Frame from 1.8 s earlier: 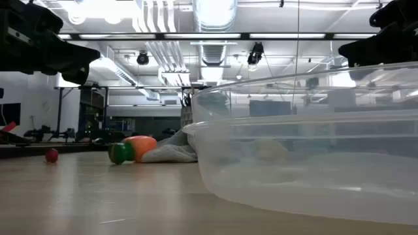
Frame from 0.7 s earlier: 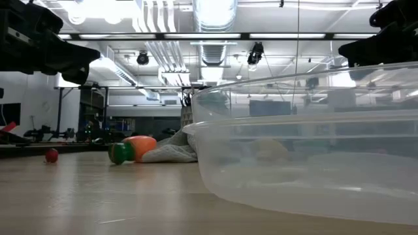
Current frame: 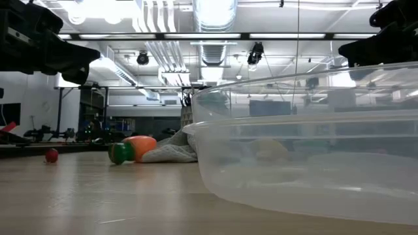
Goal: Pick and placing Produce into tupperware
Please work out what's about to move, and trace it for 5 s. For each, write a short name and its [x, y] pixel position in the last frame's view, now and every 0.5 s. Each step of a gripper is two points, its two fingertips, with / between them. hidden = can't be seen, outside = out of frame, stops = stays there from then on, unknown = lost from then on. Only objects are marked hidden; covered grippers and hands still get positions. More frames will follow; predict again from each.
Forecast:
robot's left gripper: [96, 59]/[96, 59] [96, 59]/[96, 59] [96, 59]/[96, 59] [96, 59]/[96, 59] [96, 59]/[96, 59] [96, 58]/[96, 58] [101, 57]/[101, 57] [102, 58]/[102, 58] [102, 56]/[102, 56] [101, 55]/[101, 55] [102, 43]/[102, 43]
robot's right gripper: [340, 50]/[340, 50] [340, 50]/[340, 50] [340, 50]/[340, 50] [340, 50]/[340, 50] [340, 51]/[340, 51] [339, 45]/[339, 45] outside [326, 8]/[314, 22] [343, 55]/[333, 61] [367, 110]/[355, 116] [377, 144]/[364, 147]

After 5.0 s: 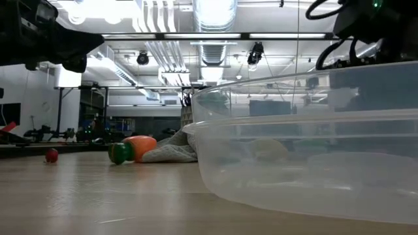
pink toy peach: hidden hidden hidden hidden hidden [340, 59] [349, 92] [315, 157] [283, 158] [276, 158] [276, 158]
robot's right gripper: [377, 144]/[364, 147] [378, 160]/[365, 162] [377, 161]/[368, 163] [378, 162]/[375, 162] [325, 72]/[321, 77] [333, 67]/[325, 72] [351, 103]/[341, 107] [331, 93]/[315, 101] [386, 78]/[385, 78] outside outside

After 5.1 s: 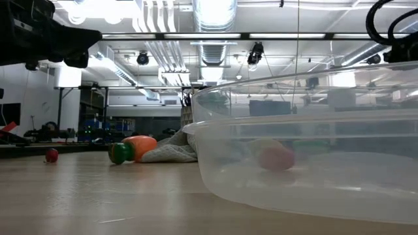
red toy strawberry: hidden hidden hidden hidden hidden [351, 37] [337, 78] [323, 120] [313, 154] [320, 155] [326, 156]
robot's right gripper: outside outside outside outside outside [340, 41]/[342, 53] [335, 94]/[334, 98] [326, 87]/[326, 94] [317, 84]/[317, 93] [271, 79]/[274, 81] [255, 85]/[257, 92]

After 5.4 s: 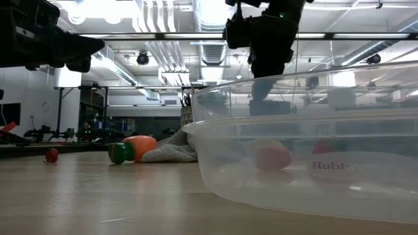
yellow toy lemon: [270, 151] [270, 151] [270, 151] [270, 151] [270, 151] [268, 148] [252, 85] [270, 78] [294, 127] [289, 151] [273, 150]
robot's right gripper: [256, 96]/[256, 103] [268, 128]/[266, 131] [262, 142]/[263, 145] [263, 147]/[265, 150] [265, 149]/[266, 150] [261, 145]/[263, 147] [241, 89]/[241, 97] [273, 54]/[268, 68] [291, 107]/[282, 118] [302, 136]/[287, 146] [250, 67]/[254, 70]

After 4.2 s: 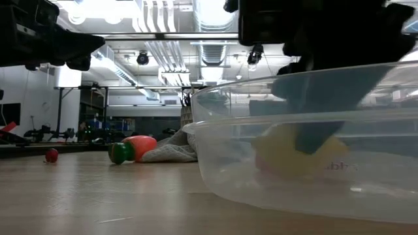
yellow toy lemon: [299, 151] [283, 150] [266, 150] [253, 149] stops
green toy cucumber: hidden hidden hidden [312, 148] [312, 148] [312, 148] [312, 148] [311, 145] [306, 124] [297, 67] [311, 58]
robot's right gripper: [302, 144]/[290, 150] [287, 97]/[275, 117] [262, 67]/[269, 68] [278, 85]/[292, 86] [297, 119]/[311, 119] [300, 146]/[316, 147] [301, 150]/[314, 151] [302, 150]/[310, 150] [296, 134]/[303, 136] [276, 61]/[282, 72] [291, 55]/[293, 74]

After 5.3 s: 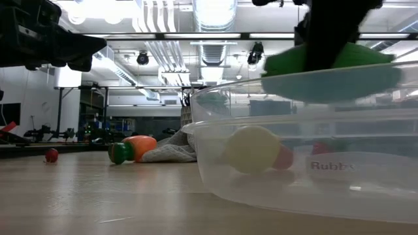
green toy cucumber: [331, 73] [347, 91] [356, 123] [363, 149] stops
robot's left gripper: [105, 48]/[105, 48] [104, 48]/[104, 48] [104, 48]/[104, 48] [104, 48]/[104, 48] [105, 46]/[105, 46] [105, 47]/[105, 47] [106, 42]/[106, 42] [108, 43]/[108, 43] [109, 45]/[109, 45] [111, 37]/[111, 37] [122, 34]/[119, 28]
robot's right gripper: [314, 80]/[310, 94] [329, 95]/[320, 108] [330, 93]/[319, 109] [318, 91]/[307, 107] [233, 65]/[237, 72] outside outside [340, 5]/[328, 14] [322, 35]/[322, 35] [322, 37]/[322, 37] [322, 29]/[322, 29]

